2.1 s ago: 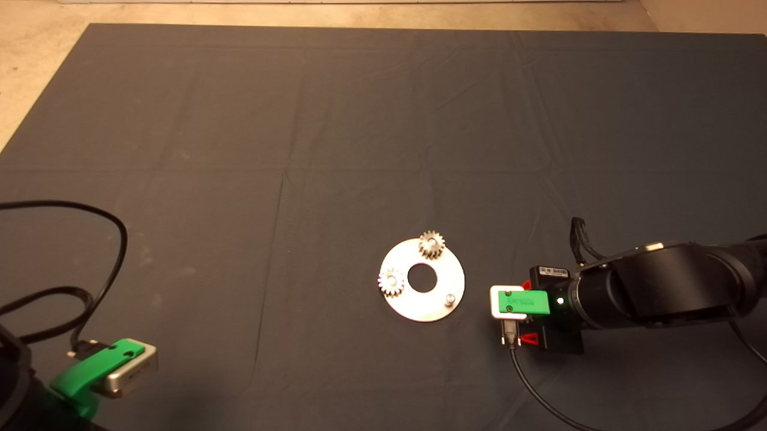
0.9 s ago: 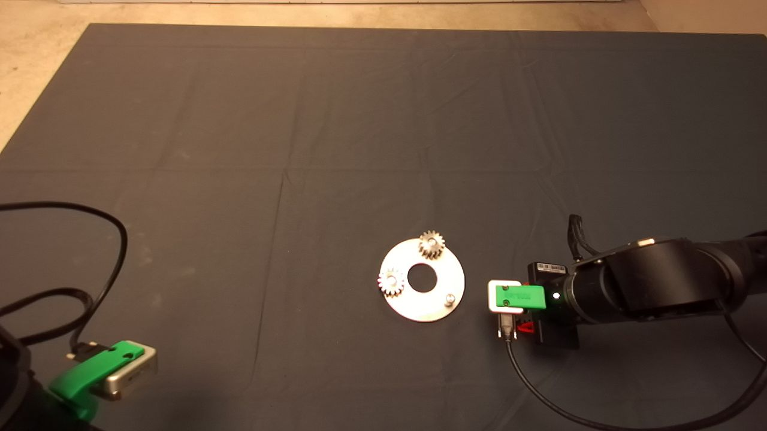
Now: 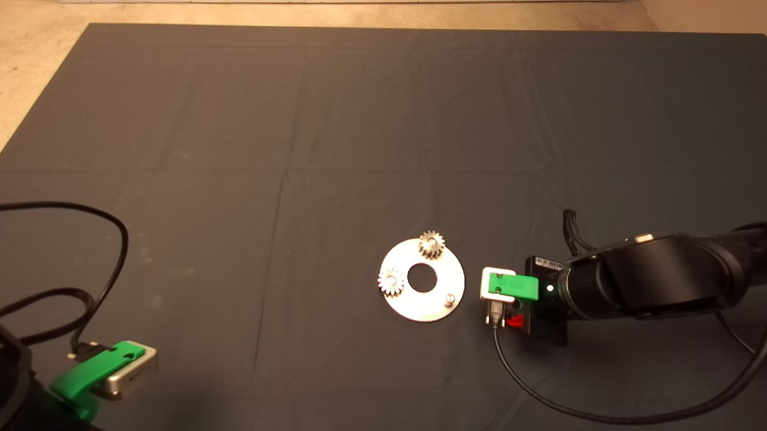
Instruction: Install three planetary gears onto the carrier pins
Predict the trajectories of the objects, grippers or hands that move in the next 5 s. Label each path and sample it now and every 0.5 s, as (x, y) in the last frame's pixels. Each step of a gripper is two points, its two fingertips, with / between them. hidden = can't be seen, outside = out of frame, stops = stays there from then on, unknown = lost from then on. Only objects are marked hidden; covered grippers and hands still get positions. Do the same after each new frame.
small silver gear: (512, 306) (515, 293) (509, 300) (467, 301) (458, 292) stops
robot's right gripper: (510, 316)/(511, 293) (510, 304)/(517, 283) (506, 317)/(517, 299) (465, 317)/(477, 298) (454, 305)/(463, 285) (452, 297)/(459, 276) (452, 302)/(458, 280) stops

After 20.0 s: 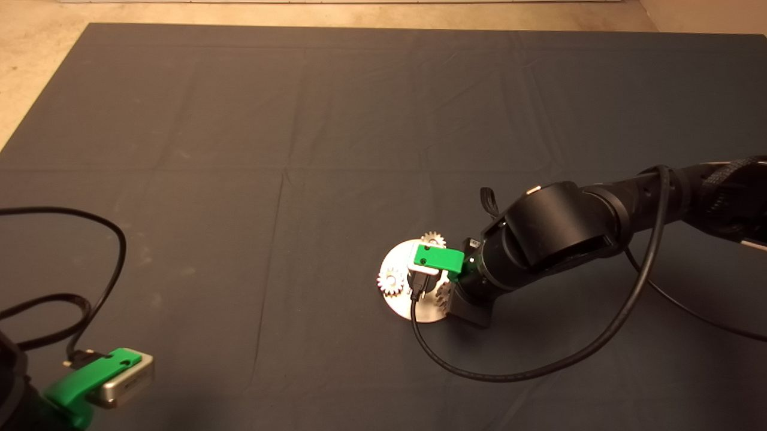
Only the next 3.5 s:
robot's right gripper: (446, 306)/(451, 286) (446, 308)/(451, 288) (444, 311)/(450, 290) (444, 312)/(449, 290) (443, 313)/(449, 289) (445, 313)/(452, 282) (524, 276)/(543, 245) (619, 316)/(668, 305)

